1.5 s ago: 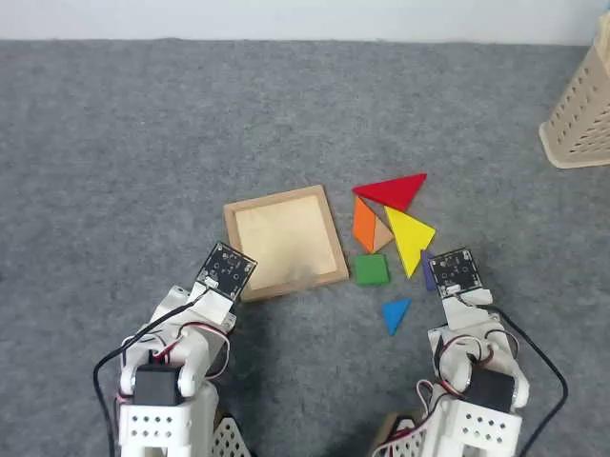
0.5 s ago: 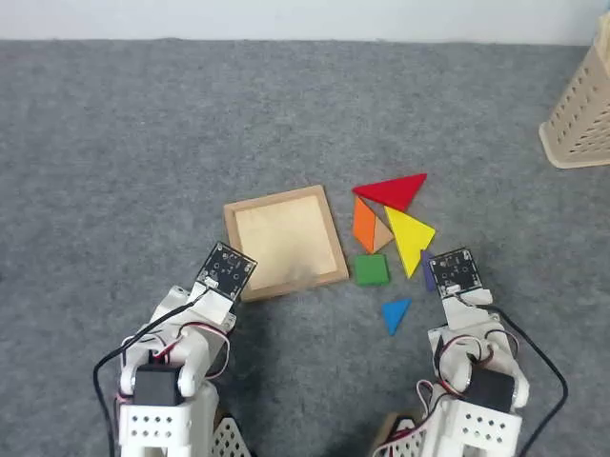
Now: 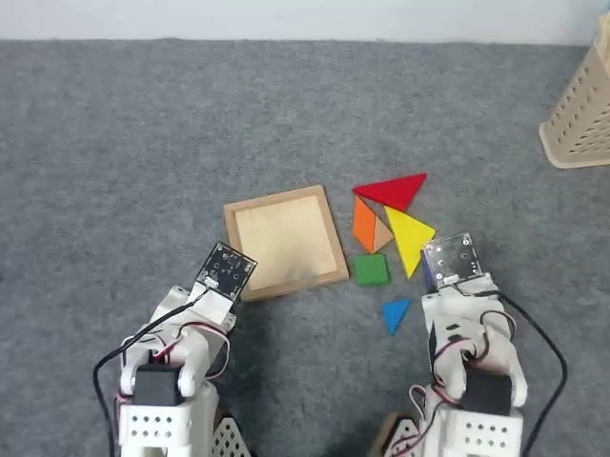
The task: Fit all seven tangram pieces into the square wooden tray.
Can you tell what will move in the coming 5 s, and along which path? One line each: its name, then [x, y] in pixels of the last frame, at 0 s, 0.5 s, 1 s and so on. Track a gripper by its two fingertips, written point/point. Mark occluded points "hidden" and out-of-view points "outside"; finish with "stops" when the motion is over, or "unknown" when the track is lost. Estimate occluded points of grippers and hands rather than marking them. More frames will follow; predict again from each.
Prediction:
yellow large triangle: [410, 239] [410, 239] [410, 239] [410, 239] [410, 239] [410, 239] [411, 239] [413, 242] [417, 246] stops
right gripper: [442, 281]/[451, 279] [428, 255]/[442, 250] [413, 229]/[432, 221] [400, 211]/[425, 199] [392, 222]/[425, 207] [390, 228]/[426, 211] [394, 227]/[429, 213] [398, 228]/[432, 216] [403, 230]/[437, 219] [405, 210]/[438, 202] [400, 239]/[437, 228]

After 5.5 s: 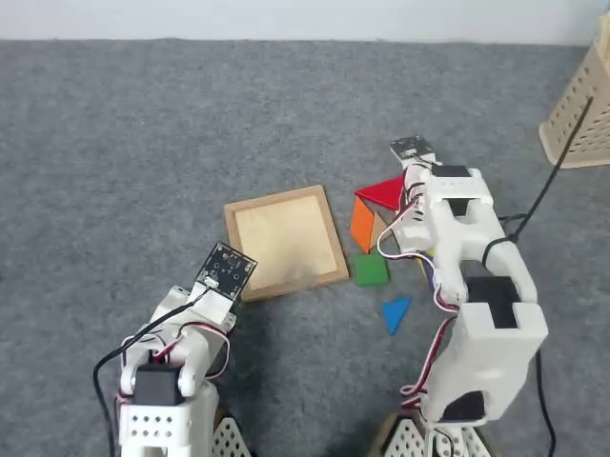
yellow large triangle: [428, 246] [428, 245] [427, 242] [432, 236] [434, 231] [436, 228] [437, 227] [437, 230] [437, 233] [437, 233] [426, 240]
right gripper: [406, 234]/[437, 225] [407, 231]/[438, 221] [404, 221]/[436, 211] [391, 200]/[425, 190] [398, 202]/[432, 193] [409, 209]/[444, 202] [415, 216]/[451, 211] [413, 227]/[450, 222] [411, 237]/[450, 233] [415, 228]/[452, 224] [403, 218]/[441, 212]

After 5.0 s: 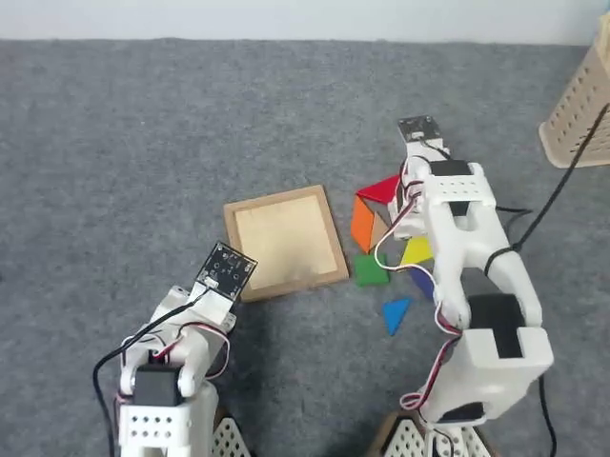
yellow large triangle: [426, 240] [426, 240] [427, 239] [426, 238] [420, 232] [419, 233] [418, 231] [416, 231] [409, 230] [389, 222] [299, 206]
red large triangle: [394, 189] [394, 189] [394, 189] [393, 189] [390, 189] [382, 187] [376, 186] [374, 185] [370, 183] stops
right gripper: [403, 218]/[441, 212] [403, 226]/[441, 220] [402, 233]/[441, 229] [402, 238]/[440, 234] [399, 233]/[436, 229] [399, 227]/[434, 223] [400, 216]/[435, 210] [397, 230]/[427, 223] [399, 225]/[418, 221] [385, 213]/[398, 208] [301, 211]/[309, 201]

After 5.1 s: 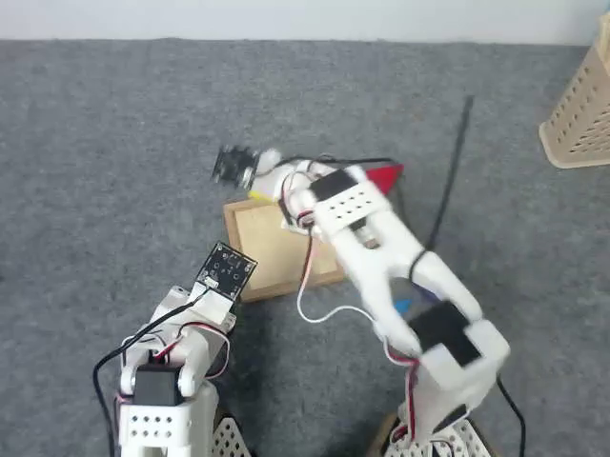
yellow large triangle: [281, 203] [281, 211] [284, 218] [287, 228] [280, 229] [298, 229] [316, 224] [319, 223] [324, 216] [329, 208] [329, 208]
square wooden tray: [286, 243] [286, 243] [286, 243] [286, 243] [286, 243] [301, 243] [315, 238] stops
orange parallelogram: [360, 225] [360, 225] [360, 225] [360, 225] [360, 225] [367, 225] [383, 229] stops
tan small triangle: [377, 232] [377, 232] [377, 232] [377, 232] [377, 232] [384, 234] [400, 239] stops
right gripper: [284, 210]/[291, 200] [285, 218]/[285, 205] [291, 222]/[293, 206] [302, 224]/[307, 203] [304, 222]/[316, 207] [324, 218]/[338, 208] [341, 215]/[355, 207] [330, 225]/[342, 216] [337, 206]/[349, 197] [350, 178]/[363, 170] [359, 179]/[376, 175]

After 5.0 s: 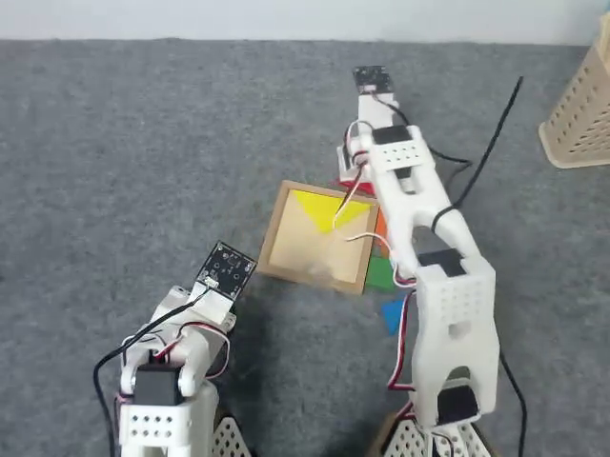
red large triangle: [376, 178] [437, 200] [456, 227] [452, 229] [448, 232] [451, 233] [458, 237] [457, 237] [454, 237] stops
right gripper: [359, 179]/[376, 175] [428, 188]/[445, 189] [439, 220]/[463, 217] [435, 222]/[462, 225] [430, 223]/[462, 232] [428, 224]/[464, 231] [437, 237]/[473, 235] [442, 235]/[476, 237] [446, 226]/[478, 239] stops

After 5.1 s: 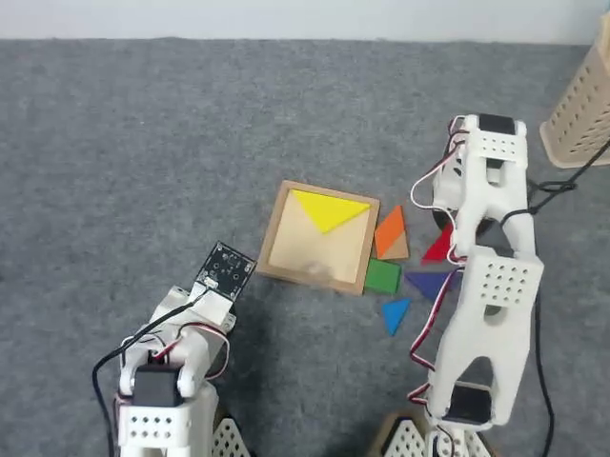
red large triangle: [452, 241] [446, 244] [446, 245] [442, 243] [439, 241] [437, 241] [436, 250] [439, 259] [437, 256] [435, 250] [433, 245]
right gripper: [446, 230]/[476, 238] [437, 231]/[467, 234] [434, 248]/[470, 249] [429, 245]/[468, 251] [425, 240]/[466, 250] [422, 229]/[463, 241] [421, 244]/[462, 253] [426, 252]/[464, 263] [427, 246]/[463, 256] [428, 235]/[464, 243] [429, 227]/[464, 233]

